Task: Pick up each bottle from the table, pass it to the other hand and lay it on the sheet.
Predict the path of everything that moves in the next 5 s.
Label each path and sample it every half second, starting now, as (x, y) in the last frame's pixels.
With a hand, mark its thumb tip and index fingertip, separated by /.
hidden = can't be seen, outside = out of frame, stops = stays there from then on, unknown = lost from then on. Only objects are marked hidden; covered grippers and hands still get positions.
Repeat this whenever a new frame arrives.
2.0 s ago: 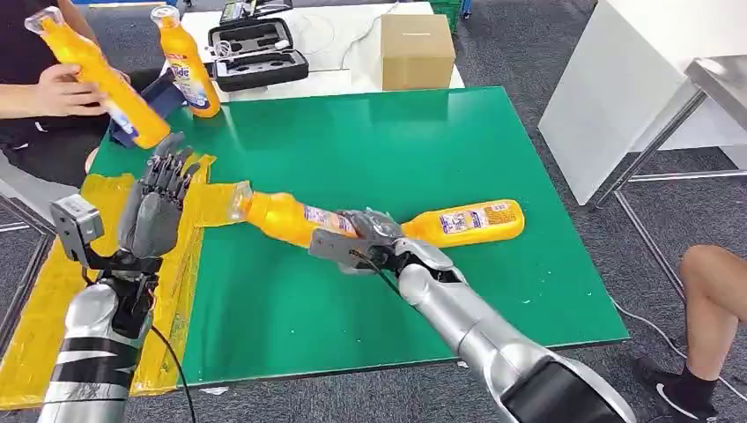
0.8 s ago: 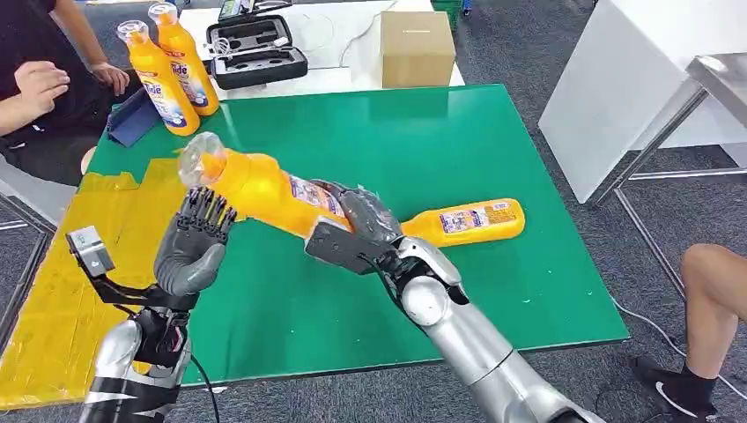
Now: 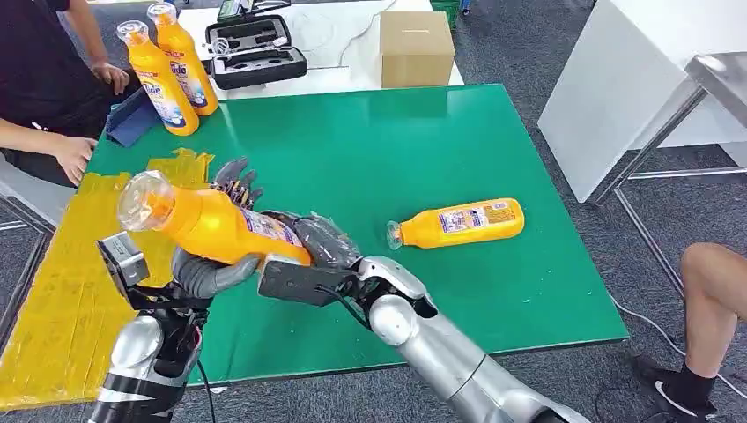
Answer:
orange detergent bottle: (219, 227) (208, 236) (215, 238) (223, 239) (208, 222) (195, 222) (183, 254) (168, 258) (172, 254) (179, 254) (181, 257)
left robot hand: (256, 259)/(244, 160) (249, 268)/(246, 173) (252, 271)/(249, 192) (255, 275)/(252, 210) (202, 254)/(207, 193) (193, 249)/(196, 194) (188, 272)/(198, 227) (181, 276)/(195, 229) (191, 277)/(202, 223) (196, 276)/(205, 220) (177, 256)/(189, 197)
right robot hand: (271, 262)/(259, 213) (257, 270)/(245, 220) (258, 274)/(246, 216) (259, 278)/(247, 213) (307, 249)/(311, 182) (346, 223)/(345, 162) (359, 210)/(355, 151) (369, 204)/(372, 144) (392, 208)/(400, 153) (407, 228)/(420, 175) (436, 237)/(451, 190)
human hand on the left: (96, 143)/(90, 164) (97, 141)/(90, 161) (97, 140)/(90, 160) (98, 139)/(91, 159) (97, 140)/(91, 159) (98, 139)/(91, 158) (97, 139)/(91, 158) (100, 143)/(93, 161) (100, 144)/(93, 162) (91, 148)/(85, 164) (99, 180)/(91, 197)

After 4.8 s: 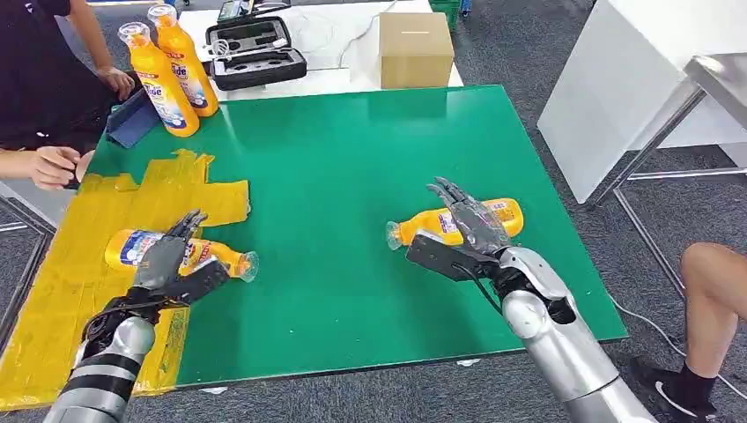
orange detergent bottle: (179, 255) (184, 259) (131, 215) (135, 171) (140, 126) (144, 98) (148, 96) (150, 98) (152, 99) (150, 98) (147, 96)
orange detergent bottle: (459, 224) (459, 224) (459, 224) (458, 225) (458, 225) (456, 226) (452, 231) (451, 239) (450, 247) (416, 198) (352, 164)
left robot hand: (193, 273)/(205, 215) (153, 229)/(163, 171) (146, 229)/(158, 159) (144, 224)/(158, 152) (141, 218)/(158, 145) (138, 215)/(156, 139) (138, 213)/(154, 136) (144, 207)/(157, 133) (149, 202)/(160, 129) (203, 225)/(191, 148) (267, 249)/(233, 164)
right robot hand: (414, 237)/(427, 186) (469, 237)/(487, 197) (518, 224)/(540, 193) (508, 234)/(520, 194) (498, 244)/(500, 195) (489, 252)/(481, 197) (484, 259)/(471, 205) (484, 267)/(472, 216) (483, 274)/(473, 227) (447, 231)/(444, 181) (386, 201)/(388, 147)
human hand on the left: (79, 157)/(74, 168) (130, 215)/(118, 241) (84, 187)/(92, 210) (106, 153)/(119, 173) (129, 119)/(145, 136) (141, 100)/(161, 117) (137, 102)/(155, 119) (129, 99)/(144, 111) (121, 96)/(132, 104) (116, 103)/(124, 110) (112, 110)/(119, 117)
human hand on the right: (100, 76)/(121, 99) (99, 76)/(121, 98) (99, 76)/(121, 98) (101, 74)/(122, 95) (102, 71)/(122, 93) (103, 71)/(123, 92) (106, 76)/(125, 94) (110, 84)/(127, 98) (114, 92)/(130, 102) (111, 96)/(127, 105) (107, 99)/(124, 106)

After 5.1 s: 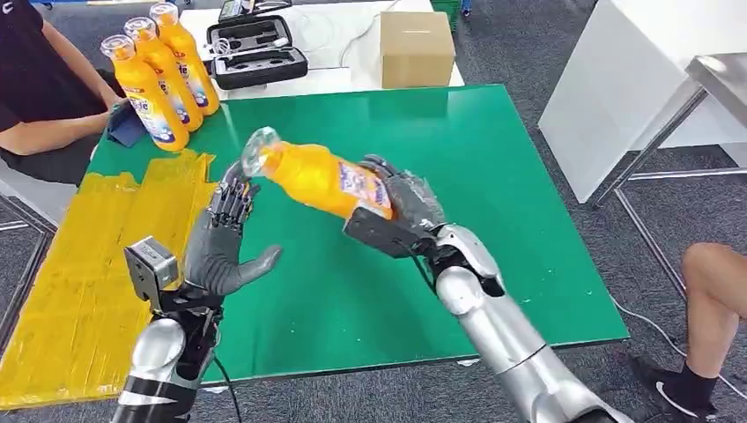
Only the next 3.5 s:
orange detergent bottle: (323, 181) (271, 200) (264, 200) (245, 221) (235, 232) (234, 235) stops
left robot hand: (279, 249)/(246, 160) (286, 241)/(252, 145) (282, 240)/(251, 143) (273, 250)/(245, 148) (269, 257)/(243, 154) (269, 260)/(255, 173) (271, 264)/(262, 198) (273, 265)/(261, 211)
right robot hand: (361, 215)/(360, 161) (313, 231)/(310, 176) (307, 233)/(302, 180) (286, 258)/(277, 203) (274, 275)/(265, 218) (271, 281)/(264, 223) stops
human hand on the left: (112, 110)/(119, 117) (111, 110)/(118, 117) (111, 110)/(118, 117) (105, 90)/(117, 93) (103, 72)/(116, 73) (99, 63)/(112, 65) (97, 75)/(109, 80) (98, 88)/(107, 96)
human hand on the right: (107, 99)/(124, 106) (109, 97)/(125, 105) (107, 95)/(124, 105) (87, 77)/(109, 88) (53, 43)/(73, 42) (44, 48)/(63, 54) (30, 33)/(50, 42) (9, 2)/(29, 5)

